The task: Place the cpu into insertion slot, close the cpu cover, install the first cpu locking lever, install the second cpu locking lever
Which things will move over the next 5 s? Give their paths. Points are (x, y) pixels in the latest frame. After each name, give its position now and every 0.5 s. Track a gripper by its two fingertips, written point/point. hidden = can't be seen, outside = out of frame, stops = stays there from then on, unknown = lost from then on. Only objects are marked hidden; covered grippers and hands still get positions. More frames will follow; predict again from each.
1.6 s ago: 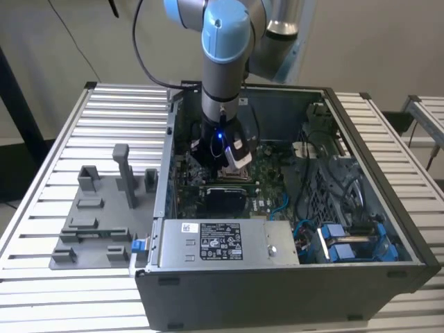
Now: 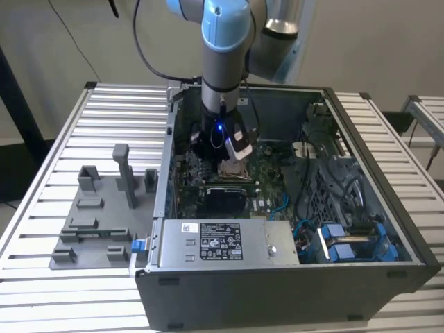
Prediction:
black robot gripper: (214, 172)/(216, 172) (214, 169)/(216, 169) (214, 165)/(216, 165) (214, 162)/(217, 162) (216, 159)/(218, 159) (219, 157)/(221, 157) (221, 157)/(223, 157) (222, 158)/(225, 158) stops

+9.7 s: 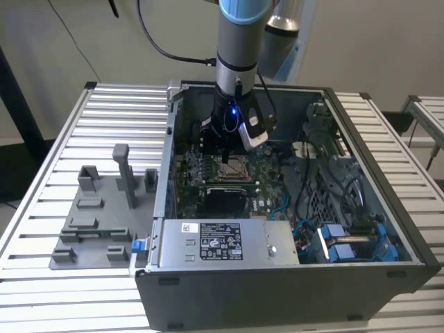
black robot gripper: (223, 163)/(226, 163) (221, 166)/(224, 166) (219, 169)/(222, 169) (217, 170)/(220, 170) (216, 172)/(219, 172) (216, 172)/(218, 172) (215, 173)/(218, 173) (214, 174)/(217, 174) (214, 175)/(217, 175) stops

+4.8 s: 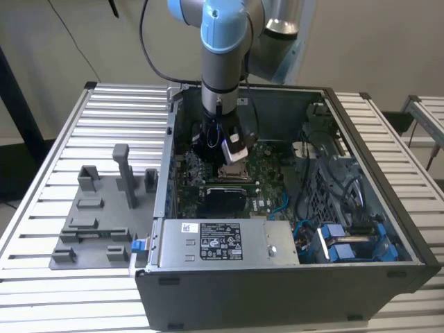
black robot gripper: (214, 178)/(216, 178) (214, 179)/(216, 179) (213, 179)/(216, 179) (213, 180)/(216, 180) (213, 180)/(216, 180) (213, 180)/(216, 180) (213, 180)/(216, 180) (213, 176)/(216, 176) (213, 168)/(216, 168) (214, 163)/(217, 163) (215, 160)/(218, 160)

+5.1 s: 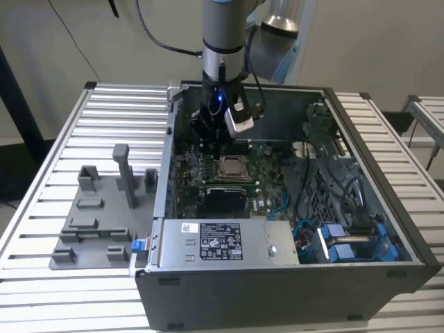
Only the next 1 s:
black robot gripper: (215, 159)/(218, 159) (216, 152)/(219, 152) (216, 145)/(219, 145)

